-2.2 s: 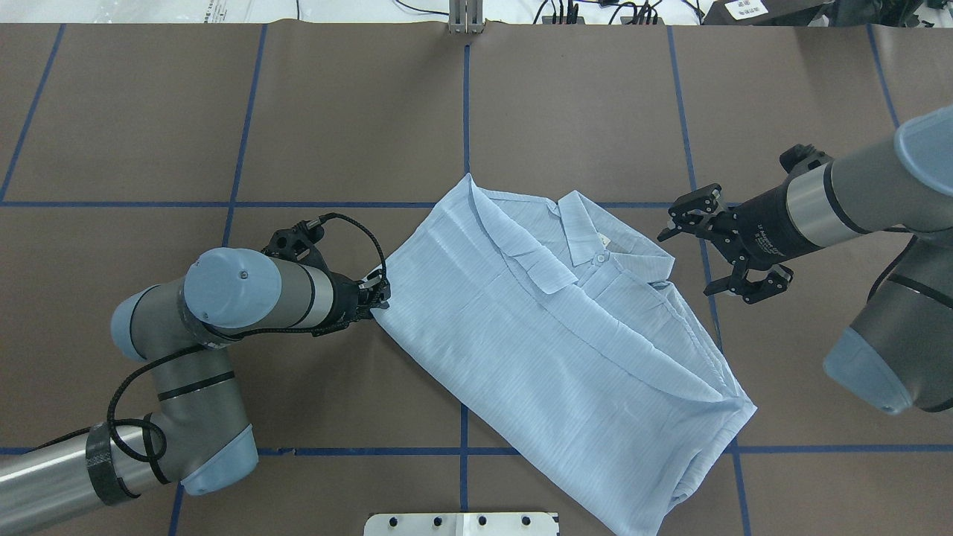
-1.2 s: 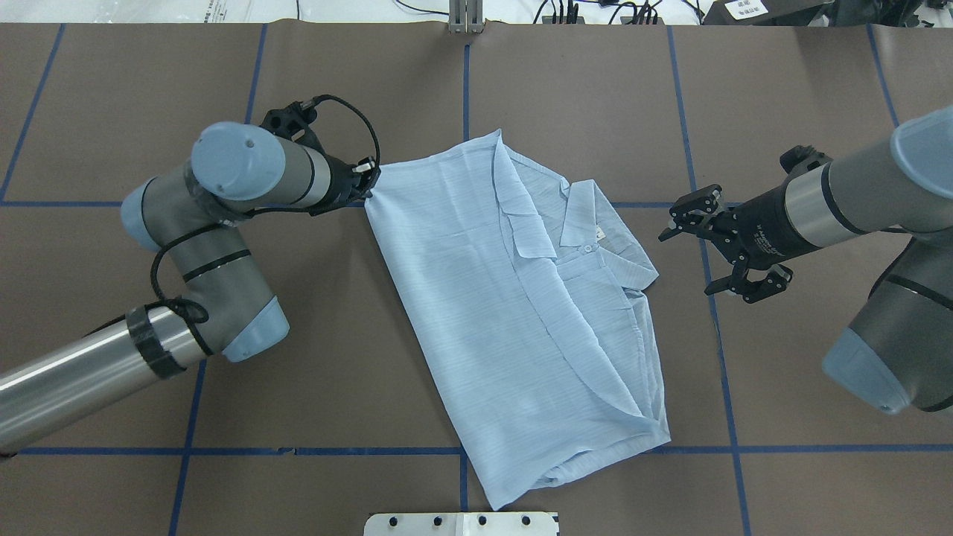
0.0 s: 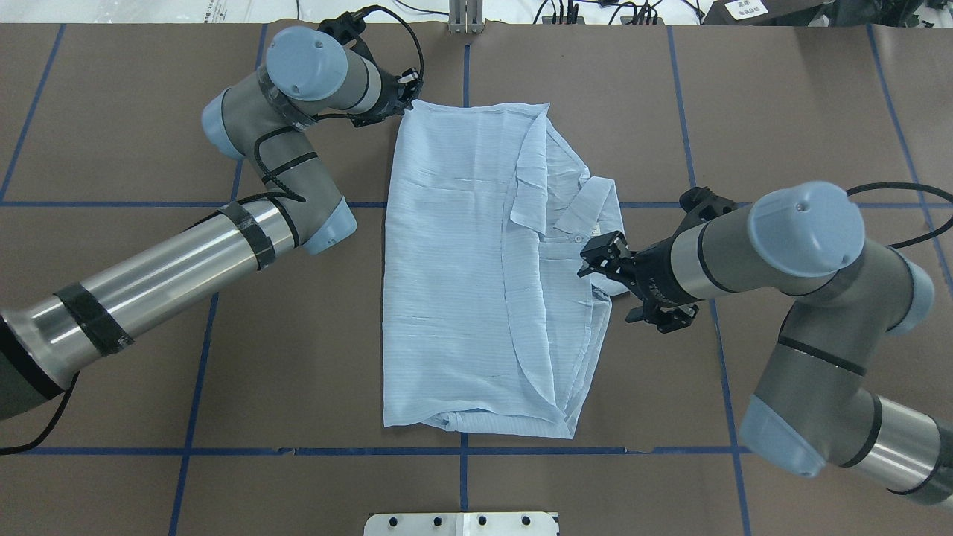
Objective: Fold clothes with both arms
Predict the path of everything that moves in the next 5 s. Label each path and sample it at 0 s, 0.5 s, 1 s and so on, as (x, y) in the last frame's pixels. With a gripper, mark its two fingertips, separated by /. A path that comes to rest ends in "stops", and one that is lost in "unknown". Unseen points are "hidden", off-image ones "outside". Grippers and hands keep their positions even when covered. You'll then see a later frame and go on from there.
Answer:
robot's left gripper: (394, 105)/(409, 95) (337, 112)/(360, 96) (324, 115)/(347, 98) (324, 114)/(347, 98) (326, 112)/(349, 95) (326, 104)/(349, 86) (325, 101)/(349, 84) (323, 102)/(347, 84) stops
robot's right gripper: (559, 288)/(606, 326) (521, 357)/(579, 367) (512, 373)/(568, 362) (535, 370)/(587, 351) (608, 374)/(660, 350) (627, 367)/(680, 342) (577, 329)/(631, 309) (535, 332)/(593, 338) (526, 326)/(574, 361) (534, 353)/(567, 404) (534, 380)/(562, 433)

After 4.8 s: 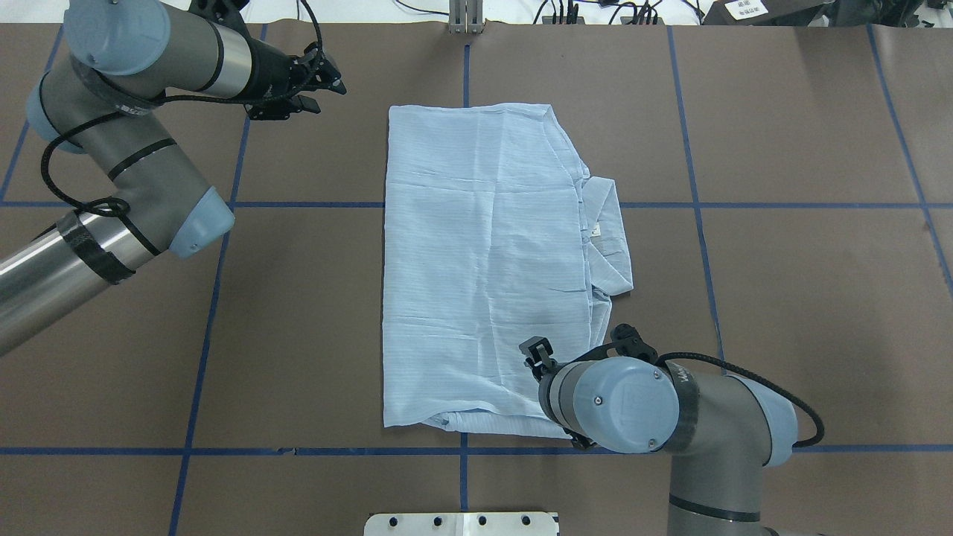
robot's left gripper: (319, 107)/(342, 90) (319, 108)/(343, 90) (319, 108)/(343, 91) (319, 109)/(343, 91) (319, 109)/(343, 91) (321, 108)/(345, 91) (329, 191)/(354, 171) (366, 336)/(392, 315) (379, 415)/(406, 394) (381, 426)/(408, 405) (382, 426)/(406, 407)
robot's right gripper: (531, 373)/(560, 426) (535, 389)/(564, 443) (538, 389)/(566, 439) (542, 389)/(568, 436) (549, 399)/(560, 418) (551, 402)/(552, 403) stops

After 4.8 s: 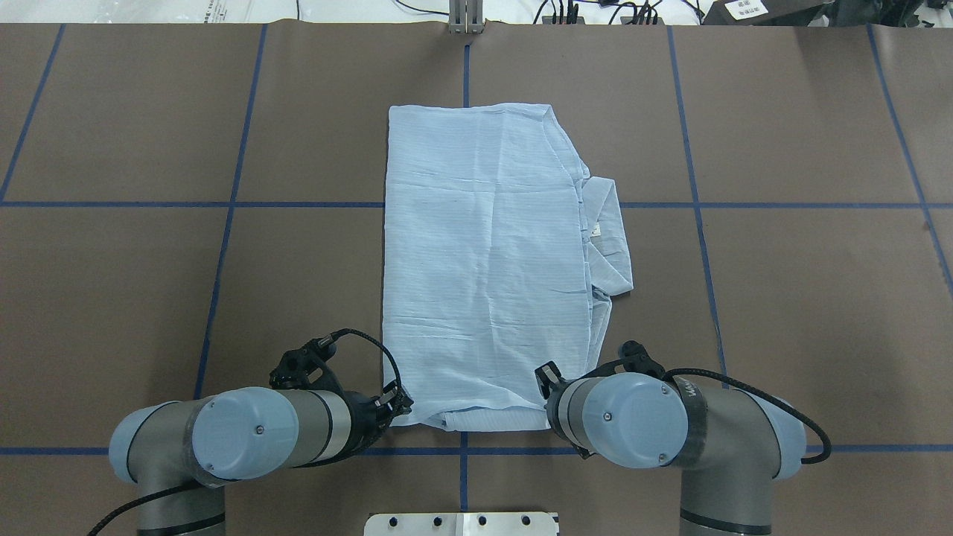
light blue shirt: (491, 268) (492, 268) (494, 268) (494, 281) (493, 257) (490, 236) (485, 226) (484, 220) stops
robot's left gripper: (381, 426)/(407, 406) (391, 419)/(399, 414) (405, 414)/(405, 414) (400, 397)/(400, 397) (387, 269)/(387, 269) (382, 176)/(382, 176) (383, 151)/(383, 151) (383, 143)/(384, 143) (355, 130)/(380, 112) (321, 128)/(354, 110) (208, 123)/(245, 122)
robot's right gripper: (553, 406)/(553, 407) (553, 406)/(553, 407) (552, 405)/(553, 405) (570, 390)/(570, 391) (566, 298)/(567, 299) (550, 218)/(550, 219) (532, 163)/(532, 164) (532, 142)/(533, 142) (520, 106)/(546, 128) (550, 87)/(592, 119) (673, 91)/(724, 114)

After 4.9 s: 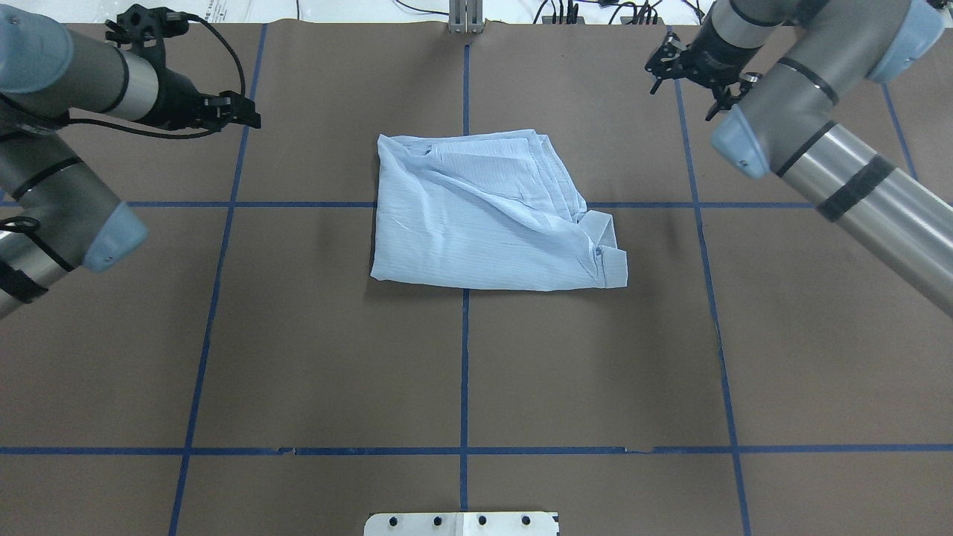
robot's left gripper: (222, 125)/(259, 122) (74, 99)/(113, 110) outside outside outside outside outside outside outside outside outside
robot's right gripper: (658, 92)/(708, 116) (812, 98)/(873, 107) (928, 136)/outside outside outside outside outside outside outside stops

